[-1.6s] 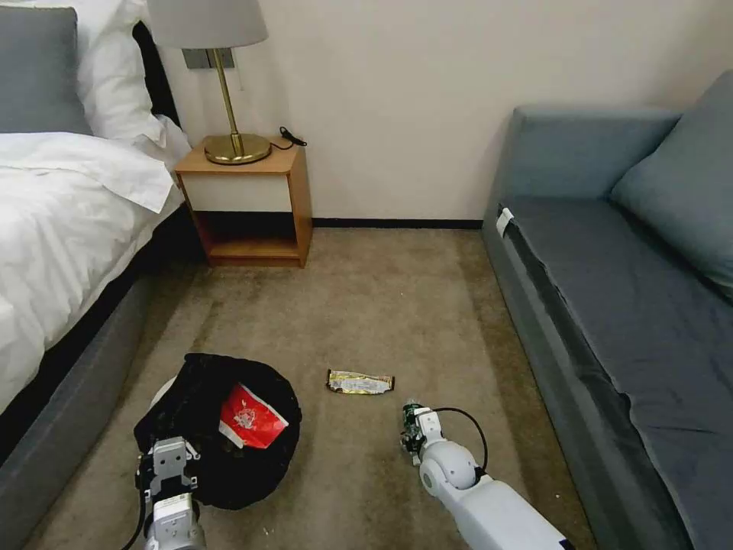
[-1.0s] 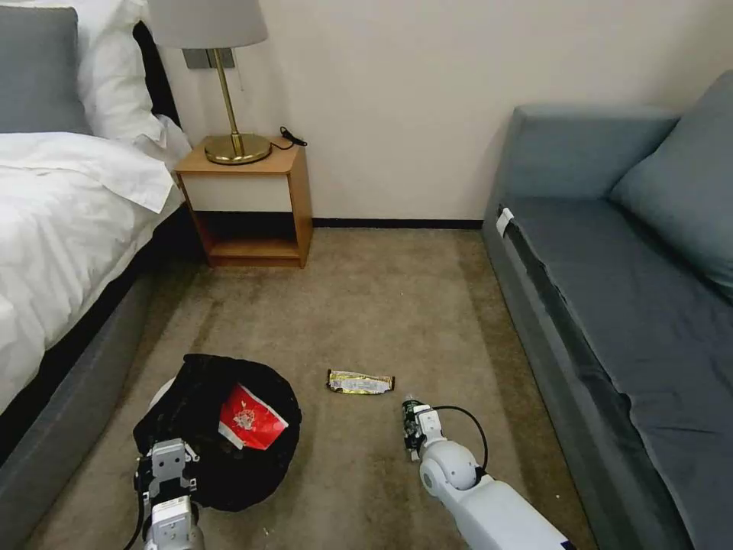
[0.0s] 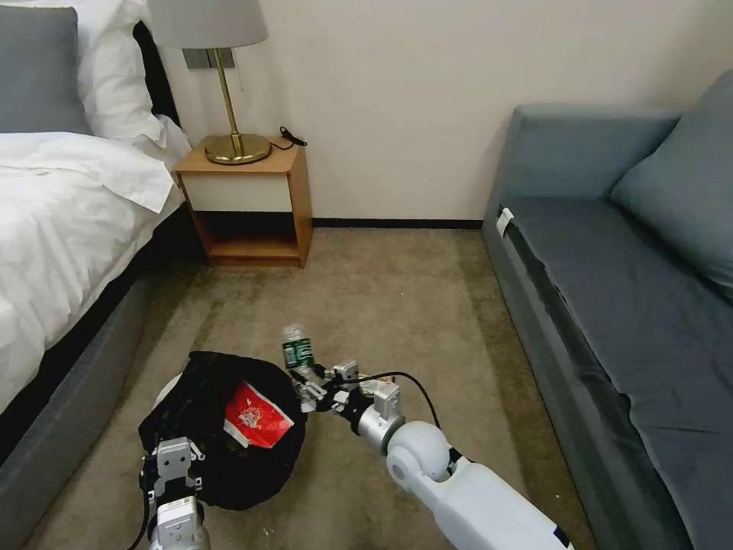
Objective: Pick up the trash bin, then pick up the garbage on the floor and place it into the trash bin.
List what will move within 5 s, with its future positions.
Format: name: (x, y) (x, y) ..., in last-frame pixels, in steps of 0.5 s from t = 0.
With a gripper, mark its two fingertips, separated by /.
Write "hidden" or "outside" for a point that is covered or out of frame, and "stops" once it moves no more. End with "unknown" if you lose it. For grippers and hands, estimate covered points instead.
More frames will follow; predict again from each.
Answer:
white trash bin with black liner: (222, 431) (227, 427) (231, 423) (232, 421) (222, 423) (206, 430) (183, 431) (152, 426) (149, 424) (151, 431) (154, 436)
plastic bottle with green label: (300, 366) (290, 378) (280, 391) (264, 407) (243, 422) (228, 426) (209, 422) (182, 415) (177, 412) (180, 418) (184, 424)
red snack packet: (255, 416) (260, 414) (265, 412) (267, 407) (258, 407) (244, 415) (223, 415) (195, 412) (191, 410) (193, 415) (196, 420)
robot's left gripper: (173, 421)/(174, 421) (175, 419)/(175, 419) (181, 417)/(182, 417) (185, 410)/(186, 410) (168, 415)/(168, 415) (156, 422)/(157, 422) (133, 430)/(133, 430) (99, 422)/(100, 422) (91, 417)/(92, 417) (94, 428)/(95, 428) (98, 431)/(99, 431)
robot's right gripper: (307, 365)/(293, 373) (287, 377)/(273, 388) (276, 401)/(263, 414) (295, 393)/(266, 420) (303, 378)/(268, 408) (336, 370)/(304, 397) (364, 366)/(338, 396) (364, 366)/(343, 397) (368, 372)/(349, 403) (370, 373)/(352, 401) (377, 360)/(363, 389)

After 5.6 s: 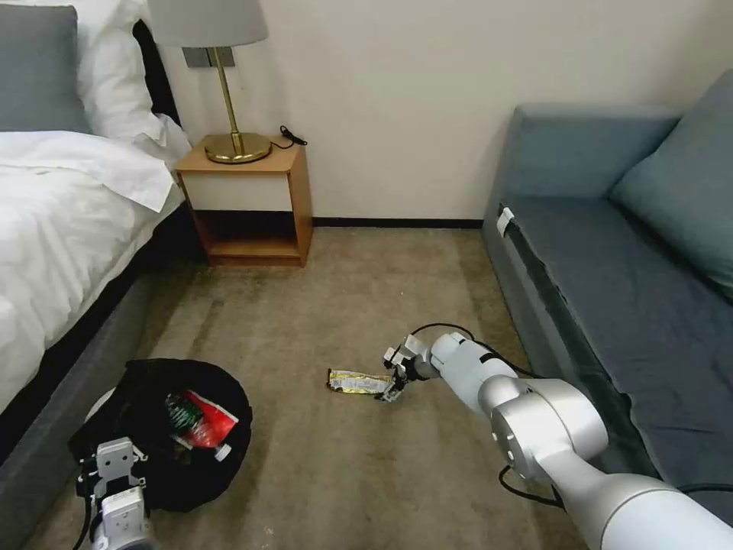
white trash bin with black liner: (163, 435) (169, 430) (176, 429) (179, 418) (177, 413) (177, 414) (181, 415) (184, 415) stops
plastic bottle with green label: (194, 423) (197, 419) (204, 418) (207, 408) (205, 405) (205, 406) (209, 406) stops
yellow and silver snack wrapper: (360, 383) (360, 383) (360, 383) (360, 383) (360, 383) (360, 383) (359, 386) (359, 391) (359, 398) (360, 405) (360, 413)
red snack packet: (205, 419) (211, 415) (218, 414) (220, 404) (218, 400) (219, 402) (221, 402) stops
robot's left gripper: (108, 429)/(109, 429) (118, 424)/(118, 423) (124, 424)/(124, 423) (126, 410)/(127, 410) (125, 409)/(126, 409) (125, 408)/(126, 408) (130, 410)/(130, 410) (133, 409)/(134, 409) stops
robot's right gripper: (390, 367)/(377, 396) (388, 363)/(376, 392) (389, 358)/(376, 387) (326, 344)/(308, 374) (329, 352)/(310, 382) (334, 349)/(314, 378) (336, 352)/(316, 381) (337, 354)/(318, 383) (340, 356)/(321, 384) (344, 357)/(325, 386) (347, 358)/(328, 387)

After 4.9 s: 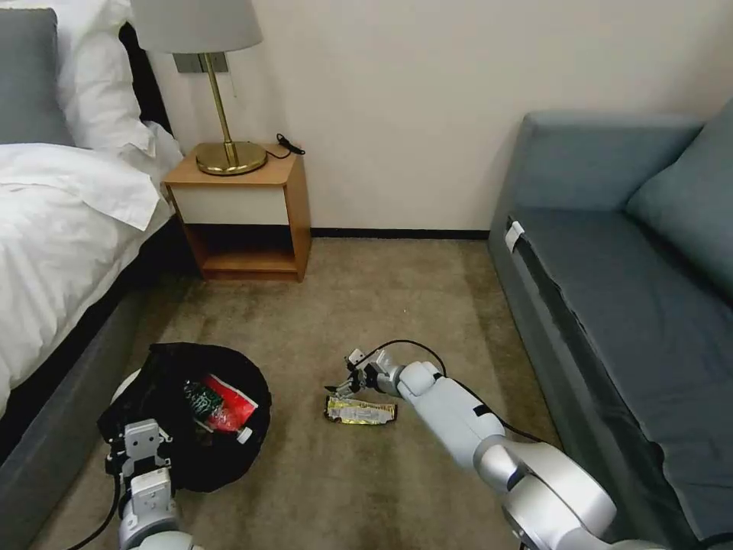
white trash bin with black liner: (187, 417) (186, 415) (180, 400) (171, 395) (161, 398) (161, 401) (162, 403) (163, 403) (163, 408) (163, 413) (166, 415)
plastic bottle with green label: (214, 408) (213, 407) (209, 391) (199, 387) (190, 390) (190, 393) (191, 395) (193, 395) (193, 400) (194, 405) (197, 407)
yellow and silver snack wrapper: (360, 411) (360, 421) (360, 426) (360, 427) (360, 427) (360, 427) (360, 427) (358, 423) (350, 403) (342, 382) (329, 365)
red snack packet: (227, 404) (227, 402) (223, 385) (214, 380) (205, 383) (206, 385) (206, 388) (207, 388) (208, 393) (208, 397) (211, 399)
robot's left gripper: (136, 410)/(136, 409) (135, 409)/(135, 409) (124, 392)/(124, 392) (111, 390)/(112, 390) (100, 399)/(100, 399) (103, 397)/(103, 397) (103, 398)/(104, 398) (105, 398)/(105, 398) (103, 400)/(104, 400) (101, 404)/(102, 403) (107, 414)/(108, 414)
robot's right gripper: (347, 358)/(328, 386) (347, 357)/(327, 385) (349, 348)/(328, 376) (332, 375)/(309, 403) (330, 404)/(307, 432) (352, 412)/(331, 441) (362, 411)/(341, 440) (364, 415)/(347, 440) (358, 423)/(352, 432) (351, 419)/(351, 420) (326, 357)/(326, 357)

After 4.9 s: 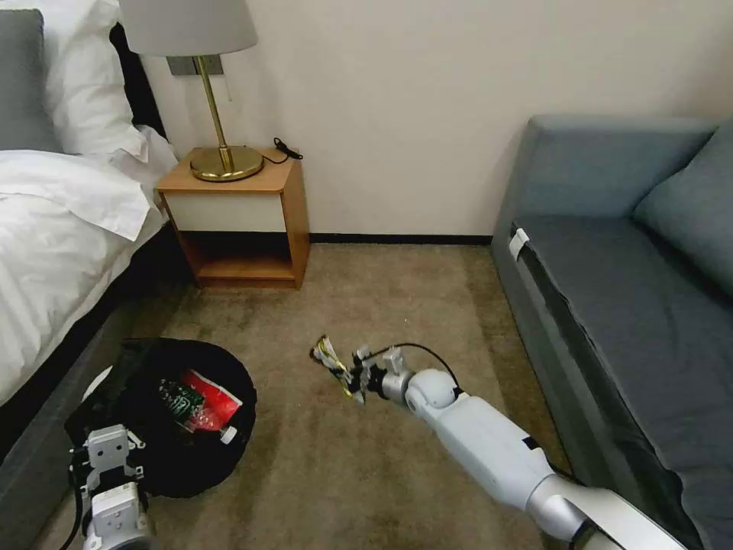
white trash bin with black liner: (163, 417) (179, 405) (195, 393) (208, 383) (211, 387) (218, 396) (231, 380) (223, 379) (214, 378) stops
plastic bottle with green label: (195, 409) (208, 401) (222, 393) (233, 389) (238, 404) (242, 416) (249, 395) (238, 394) (227, 392) (223, 387) (223, 379)
yellow and silver snack wrapper: (336, 366) (303, 363) (270, 361) (246, 364) (259, 391) (262, 400) (266, 371) (249, 375) (233, 378) (227, 375) (227, 369)
red snack packet: (208, 401) (221, 392) (233, 383) (242, 374) (238, 363) (247, 374) (252, 357) (243, 357) (235, 356) (231, 354) (230, 351)
robot's left gripper: (105, 411)/(106, 411) (114, 400)/(114, 399) (136, 389)/(137, 389) (159, 382)/(160, 381) (157, 388)/(158, 388) (166, 401)/(166, 400) (174, 399)/(175, 398) (182, 410)/(182, 410) (177, 419)/(181, 411) (154, 431)/(176, 398) (113, 369)/(176, 352)
robot's right gripper: (334, 373)/(334, 373) (282, 346)/(282, 346) (240, 358)/(239, 358) (245, 365)/(239, 371) (266, 334)/(243, 357) (295, 311)/(263, 335) (328, 274)/(297, 288) (358, 261)/(327, 270) (367, 263)/(336, 270) (373, 261)/(343, 267) (396, 265)/(364, 266)

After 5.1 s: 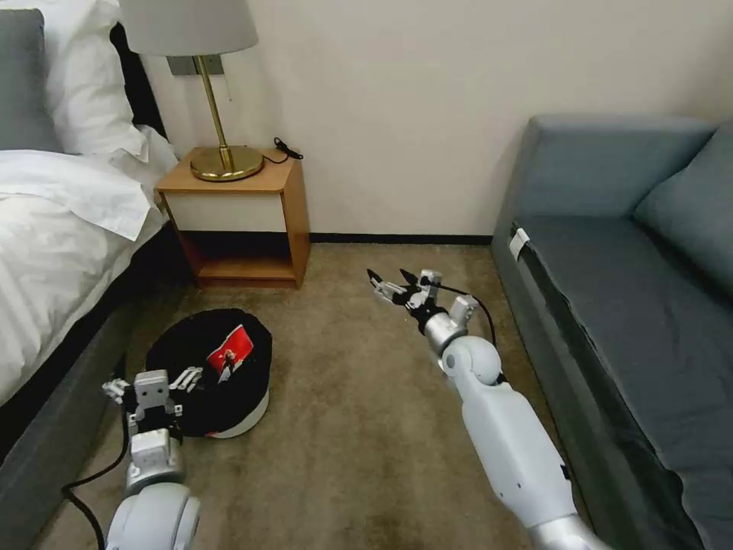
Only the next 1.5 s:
robot's left gripper: (123, 360)/(187, 349) (159, 342)/(222, 341) (173, 341)/(233, 342) (172, 342)/(233, 342)
robot's right gripper: (402, 270)/(370, 270) (438, 299)/(405, 294) (447, 310)/(413, 304) (447, 310)/(413, 304)

